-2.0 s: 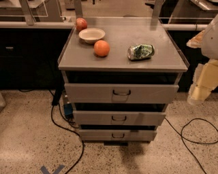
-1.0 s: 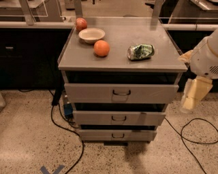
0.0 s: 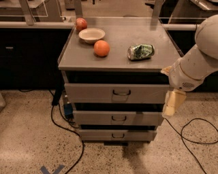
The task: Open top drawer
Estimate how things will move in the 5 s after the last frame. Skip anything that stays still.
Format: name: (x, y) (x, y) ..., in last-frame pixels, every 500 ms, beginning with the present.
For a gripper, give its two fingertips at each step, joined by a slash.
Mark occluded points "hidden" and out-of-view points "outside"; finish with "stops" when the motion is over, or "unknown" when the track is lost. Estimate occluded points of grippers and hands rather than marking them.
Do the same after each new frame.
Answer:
robot gripper: (161, 71)/(166, 117) (156, 75)/(161, 118) (151, 78)/(156, 119) (146, 81)/(152, 121) (143, 84)/(147, 123) (142, 83)/(146, 120) (141, 80)/(146, 116) (141, 80)/(147, 115) (142, 82)/(148, 117) (142, 83)/(148, 118) (140, 82)/(147, 116)

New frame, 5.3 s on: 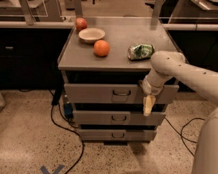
gray top drawer: (121, 89) (122, 93) (122, 97) (122, 99) (122, 100) (122, 101) (122, 104) (122, 108) (123, 112) stops
robot gripper: (139, 82)/(146, 115) (142, 87)/(150, 119) (145, 91)/(155, 122) (147, 95)/(158, 126) (147, 97)/(158, 128) (147, 99)/(158, 131) (148, 103)/(160, 136) (149, 107)/(163, 142) (150, 112)/(166, 149) (153, 117)/(174, 157) (157, 121)/(181, 165)

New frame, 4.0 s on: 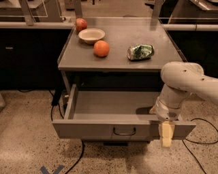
robot gripper: (150, 112)/(166, 149) (153, 117)/(174, 157) (157, 121)/(181, 165) (158, 124)/(186, 170) (156, 123)/(184, 169) (154, 122)/(182, 167) (153, 122)/(180, 165) (153, 121)/(178, 162) (151, 120)/(175, 160) (147, 120)/(170, 157) (146, 120)/(170, 158)

